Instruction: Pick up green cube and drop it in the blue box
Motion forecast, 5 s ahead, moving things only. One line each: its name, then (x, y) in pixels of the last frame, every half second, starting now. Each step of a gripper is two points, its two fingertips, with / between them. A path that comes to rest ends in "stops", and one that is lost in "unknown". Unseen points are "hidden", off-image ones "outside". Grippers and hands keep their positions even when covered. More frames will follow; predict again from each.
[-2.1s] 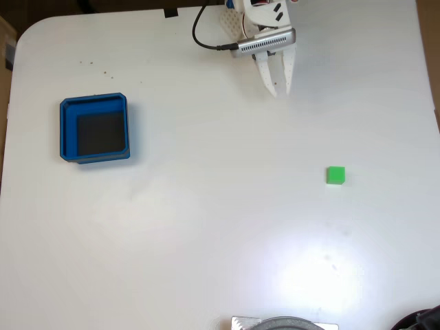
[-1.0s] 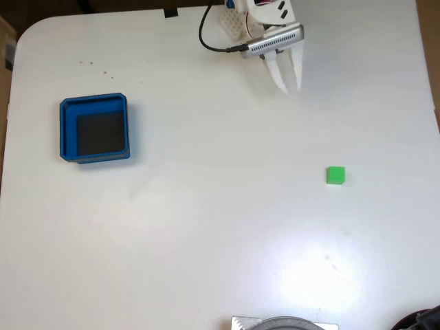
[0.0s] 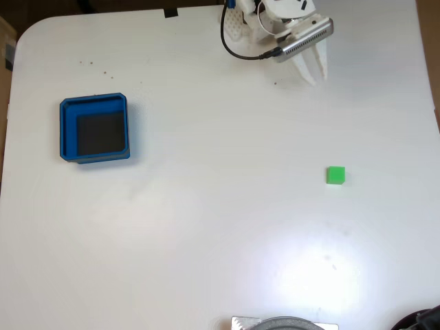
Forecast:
gripper: (324, 81)/(323, 82) (342, 88)/(341, 89) (362, 110)/(361, 110) (367, 120)/(365, 120) (353, 124)/(351, 124) (350, 136)/(349, 137) (351, 144)/(350, 144) (340, 133)/(339, 134) (340, 133)/(339, 133) (348, 137)/(347, 138) (354, 142)/(353, 143)

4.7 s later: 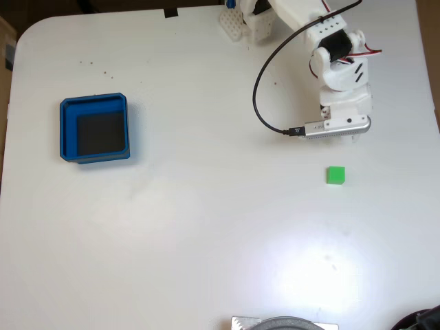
gripper: (354, 142)/(353, 142) (354, 142)/(352, 143) (353, 144)/(345, 146) (354, 156)/(339, 160) (359, 166)/(340, 172) (360, 170)/(342, 175) (356, 173)/(338, 178) (350, 182)/(332, 186) (350, 182)/(332, 186) (356, 178)/(338, 183) (357, 178)/(339, 183)

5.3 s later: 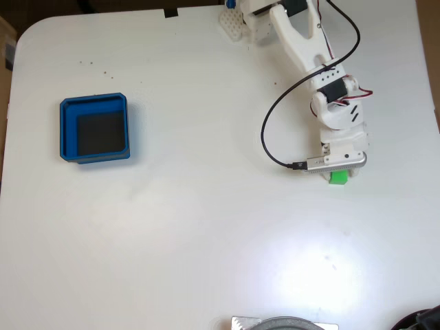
green cube: (339, 175) (344, 175) (340, 161) (335, 147) (315, 131) (236, 108) (157, 86) (109, 74) (104, 84) (96, 101) (87, 119)
gripper: (357, 178)/(345, 181) (357, 177)/(350, 179) (356, 178)/(350, 179) (354, 165)/(348, 167) (327, 132)/(321, 135) (229, 131)/(222, 131) (145, 104)/(140, 101) (108, 75)/(103, 71) (98, 99)/(94, 95) (84, 131)/(80, 127) (85, 131)/(81, 127)

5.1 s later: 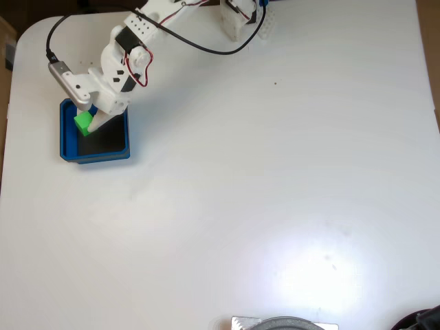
gripper: (85, 131)/(81, 127) (83, 130)/(79, 125) (82, 129)/(75, 121) (78, 126)/(70, 117) (81, 102)/(73, 94) (103, 71)/(102, 69) (132, 56)/(131, 55) (150, 56)/(149, 55) (157, 61)/(156, 60) (189, 84)/(188, 83) (255, 98)/(254, 98)

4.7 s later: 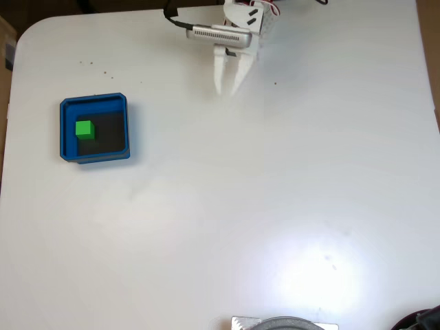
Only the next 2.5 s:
gripper: (223, 95)/(222, 95) (269, 97)/(268, 97) (290, 92)/(289, 93) (290, 92)/(289, 93) (274, 96)/(273, 96) unknown

